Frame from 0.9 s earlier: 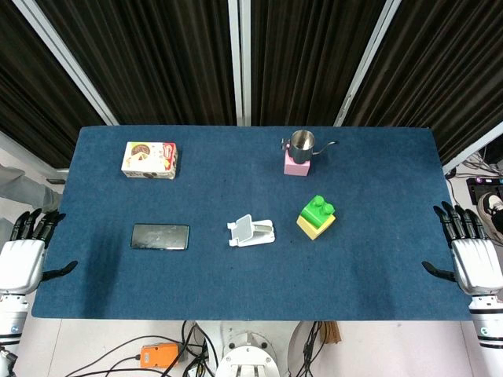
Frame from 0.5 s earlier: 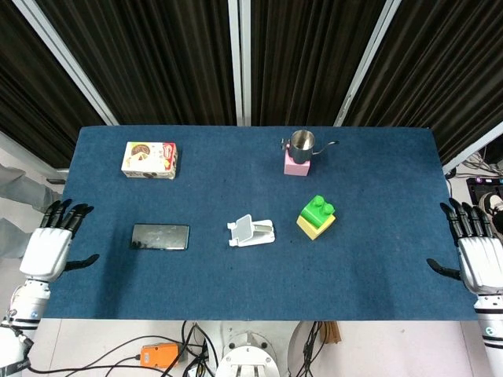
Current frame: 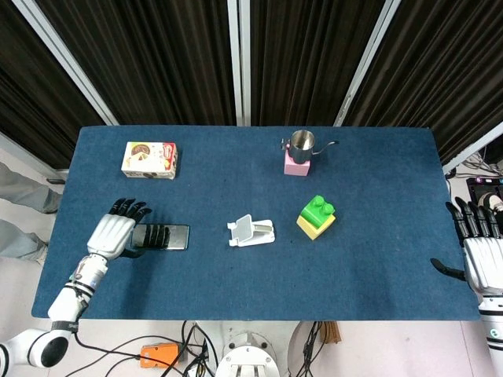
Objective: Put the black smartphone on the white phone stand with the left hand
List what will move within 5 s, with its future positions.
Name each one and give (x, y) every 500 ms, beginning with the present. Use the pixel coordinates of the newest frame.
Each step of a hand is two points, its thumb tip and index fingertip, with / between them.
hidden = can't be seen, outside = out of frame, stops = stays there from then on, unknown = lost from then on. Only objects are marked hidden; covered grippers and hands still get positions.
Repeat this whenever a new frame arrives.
black smartphone: (160, 237) (160, 237) (160, 237) (163, 236) (168, 230) (173, 225) (189, 210) (223, 211) (239, 213) (243, 218) (244, 221)
left robot hand: (144, 252)/(151, 210) (163, 255)/(170, 216) (165, 254)/(169, 217) (169, 252)/(171, 219) (174, 245)/(175, 214) (178, 240)/(178, 210) (198, 225)/(195, 192) (232, 226)/(228, 194) (248, 226)/(242, 196) (251, 232)/(244, 201) (252, 234)/(246, 204)

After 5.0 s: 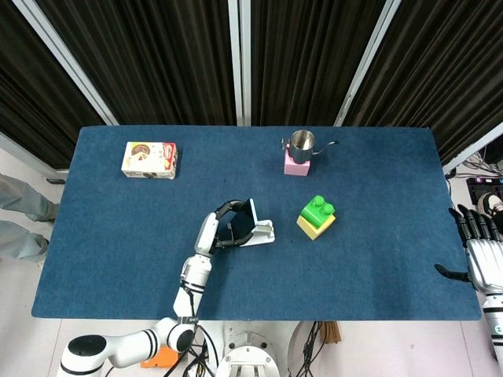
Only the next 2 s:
left robot hand: (252, 234)/(246, 204) (253, 236)/(245, 199) (247, 236)/(236, 192) (191, 232)/(179, 184) (120, 229)/(110, 180)

